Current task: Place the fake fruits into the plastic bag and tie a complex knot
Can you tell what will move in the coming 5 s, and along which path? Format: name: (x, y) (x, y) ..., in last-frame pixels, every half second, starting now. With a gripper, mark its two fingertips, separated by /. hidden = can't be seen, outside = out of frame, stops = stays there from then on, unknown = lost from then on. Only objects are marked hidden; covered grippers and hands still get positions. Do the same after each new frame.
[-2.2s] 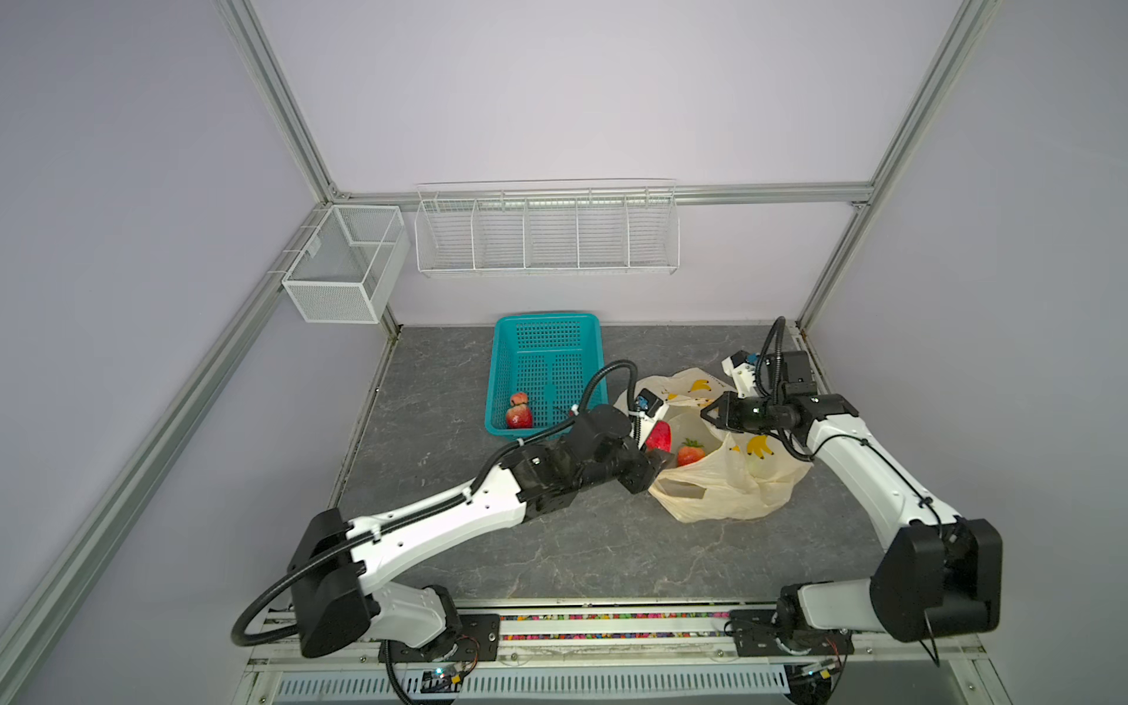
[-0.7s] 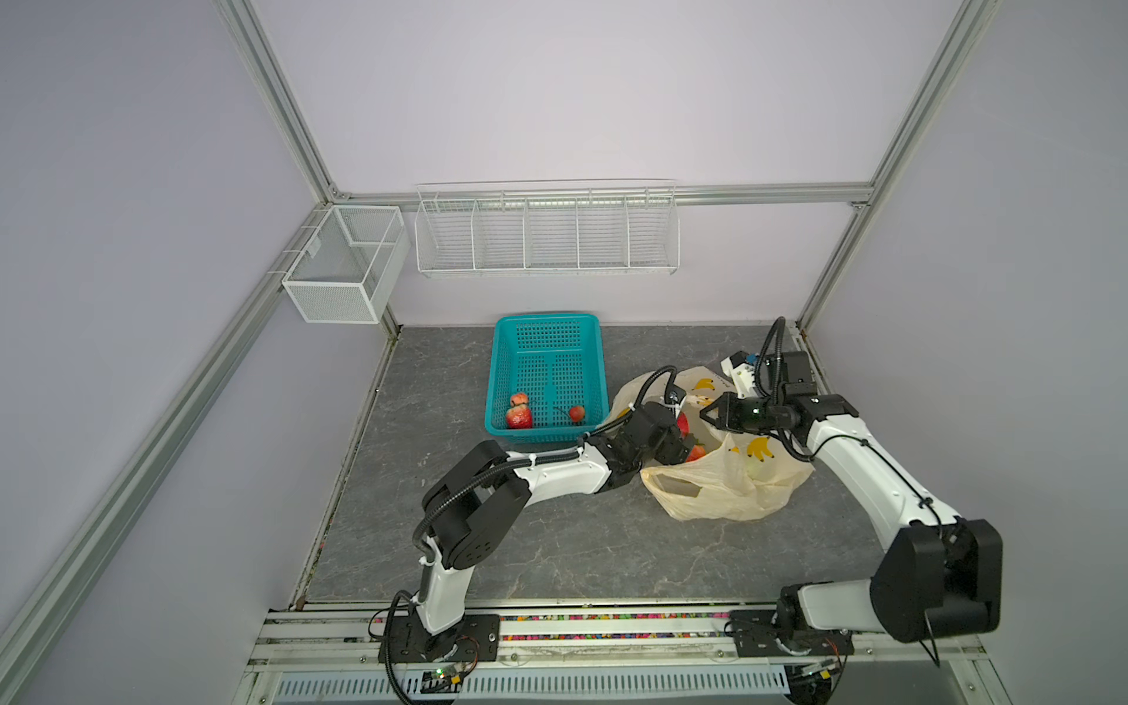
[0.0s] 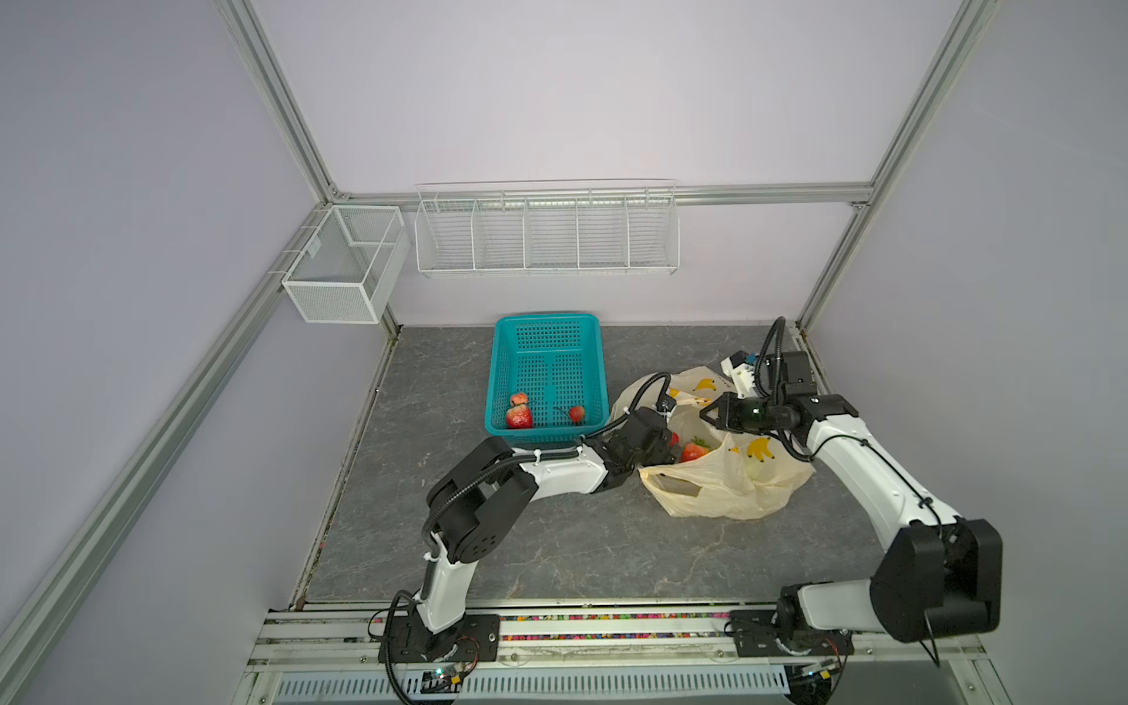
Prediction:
large red-yellow fruit: (670, 441) (691, 456) (681, 451) (675, 448) (675, 448) (675, 448) (675, 448) (675, 448) (676, 448) (681, 444) (685, 442)
robot's left gripper: (640, 421)/(676, 446) (650, 415)/(684, 441) (675, 432)/(699, 462) (559, 372)/(590, 372) (560, 396)/(586, 394) (570, 412)/(593, 411) (575, 414)/(590, 414) (563, 392)/(579, 392) (651, 429)/(667, 441) (652, 426)/(666, 436) (661, 418)/(686, 430)

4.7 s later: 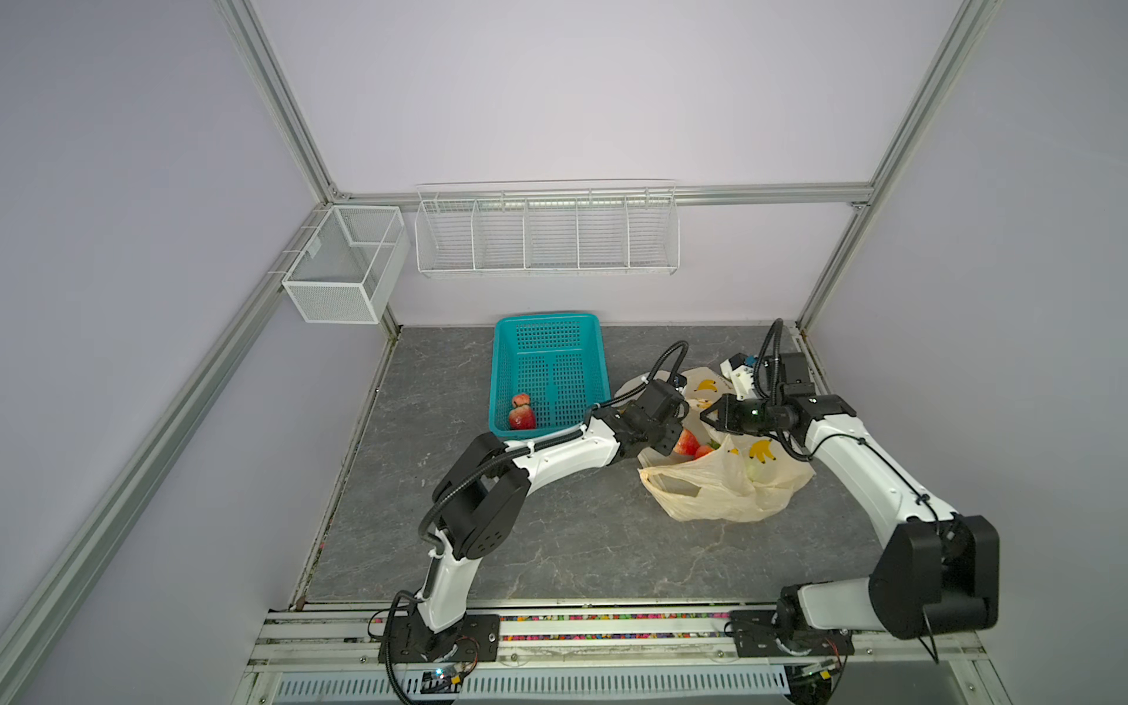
red apple: (522, 418) (522, 418) (522, 418) (522, 418) (522, 419) hidden (547, 419) (544, 418) hidden hidden hidden
robot's left gripper: (660, 420)/(676, 430) (659, 416)/(688, 431) (665, 424)/(690, 442) (533, 381)/(564, 383) (516, 409)/(547, 412) (523, 421)/(553, 424) (537, 414)/(565, 418) (538, 412)/(561, 415) (574, 385)/(600, 392) (657, 426)/(678, 442) (673, 421)/(693, 434)

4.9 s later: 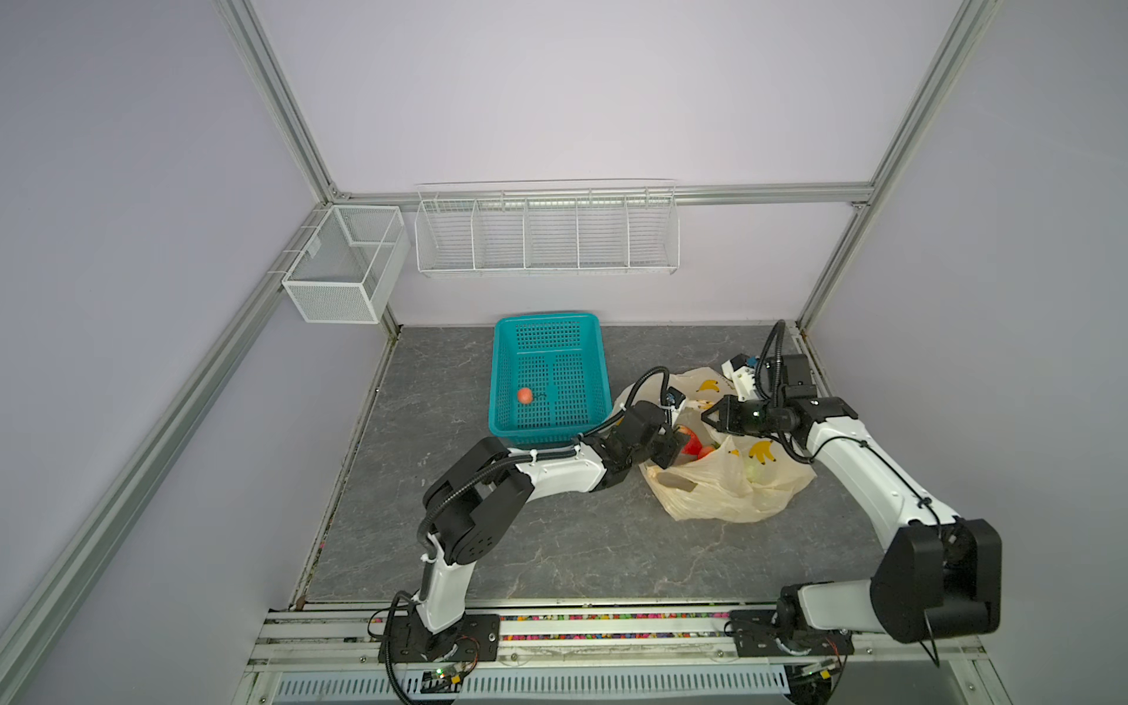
robot's left gripper: (668, 424)/(688, 438) (678, 418)/(708, 437) (674, 413)/(699, 432) (614, 376)/(642, 389) (520, 373)/(546, 374) (515, 390)/(540, 392) (521, 393)/(539, 394) (523, 385)/(539, 385) (574, 389)/(592, 394) (645, 425)/(661, 433) (664, 421)/(682, 430)

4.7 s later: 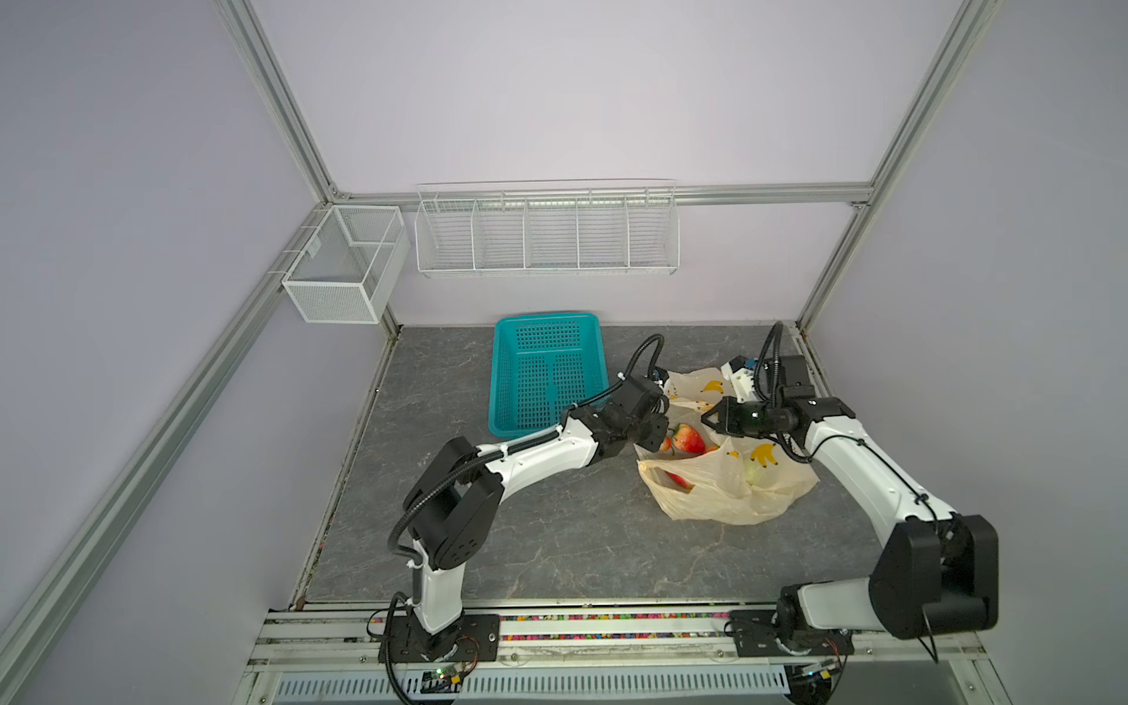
cream plastic bag: (721, 448) (720, 448) (720, 449) (718, 449) (716, 449) (718, 438) (719, 423) (701, 424) (677, 434) (670, 445) (664, 456)
large red-yellow fruit: (689, 441) (689, 440) (689, 439) (689, 439) (689, 439) hidden hidden hidden hidden hidden (638, 456)
red strawberry with green leaves: (710, 451) (711, 451) (712, 451) (712, 451) (712, 451) hidden hidden hidden hidden hidden (670, 464)
red apple: (680, 481) (681, 481) (682, 481) (683, 480) (684, 478) hidden hidden hidden hidden hidden (638, 478)
robot's left gripper: (651, 419)/(667, 426) (668, 427)/(691, 438) (657, 427)/(680, 440) (622, 462)/(641, 466) (640, 468)/(660, 467) (659, 470)/(660, 470) (702, 413)/(703, 413) (701, 450)/(702, 451) (683, 461)/(690, 467) (586, 432)/(612, 456) (589, 379)/(624, 418)
robot's right gripper: (704, 417)/(704, 417) (704, 416)/(704, 417) (704, 417)/(704, 417) (704, 416)/(705, 417) (704, 417)/(705, 417) (704, 416)/(705, 416) (743, 384)/(744, 384) (717, 377)/(718, 377) (665, 376)/(666, 376) (643, 385)/(644, 385) (641, 390)/(641, 389)

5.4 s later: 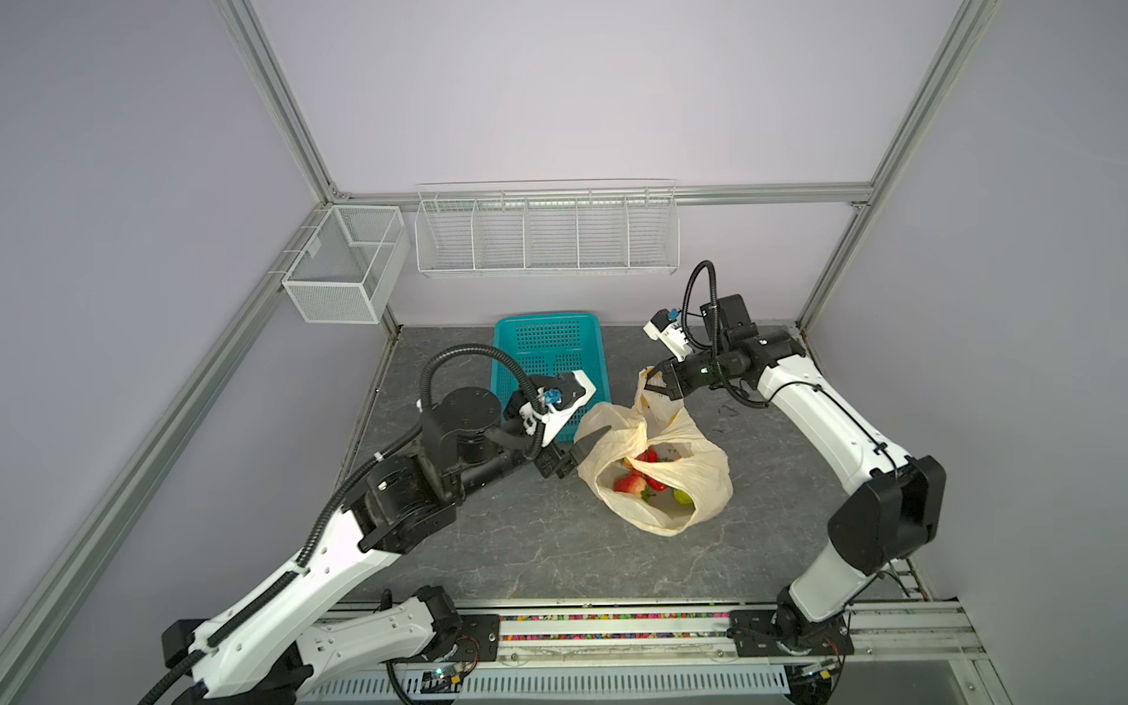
cream plastic bag: (657, 458) (659, 458) (652, 451) (637, 423) (630, 425) (630, 429) stops
red apple: (631, 483) (631, 483) (654, 474) hidden hidden hidden hidden hidden hidden hidden hidden
robot's left gripper: (575, 381)/(607, 426) (625, 390)/(646, 445) (634, 389)/(635, 391) (582, 357)/(583, 357) (575, 362)/(577, 362) (577, 363)/(579, 363) (554, 357)/(556, 357) (572, 369)/(573, 369) stops
robot's right gripper: (643, 384)/(643, 383) (643, 381)/(644, 381) (639, 371)/(644, 368) (664, 347)/(694, 330) (670, 399)/(694, 363) (655, 358)/(660, 351) (725, 327)/(727, 326) (706, 330)/(741, 316) (605, 412)/(634, 363) (557, 426)/(579, 381) (556, 408)/(580, 369)

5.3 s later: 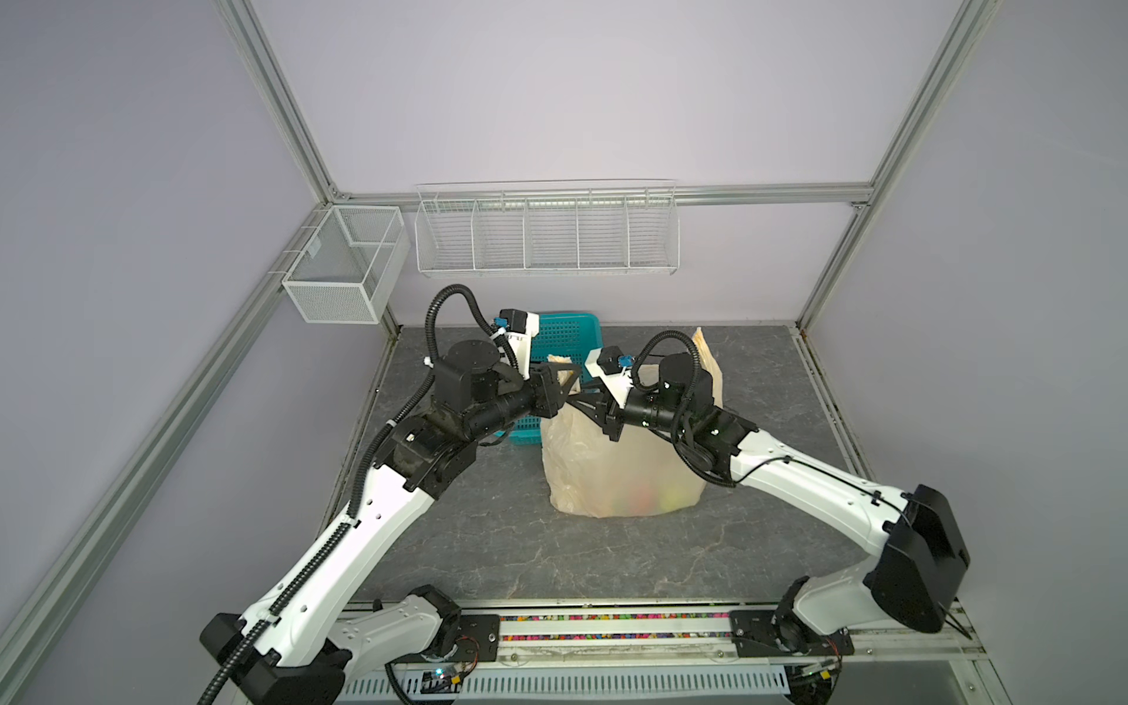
robot's left gripper: (565, 367)/(578, 368) (542, 369)/(571, 394) (576, 377)/(590, 398) (579, 375)/(581, 375) (577, 366)/(578, 366) (572, 360)/(573, 360) stops
robot's right gripper: (567, 395)/(570, 389) (577, 407)/(577, 406) (577, 424)/(577, 422) (589, 425)/(606, 389) (544, 417)/(576, 381) (557, 384)/(575, 374) (566, 413)/(587, 399) (545, 390)/(583, 366) (564, 378)/(582, 372) (566, 394)/(583, 387) (564, 401)/(577, 391)

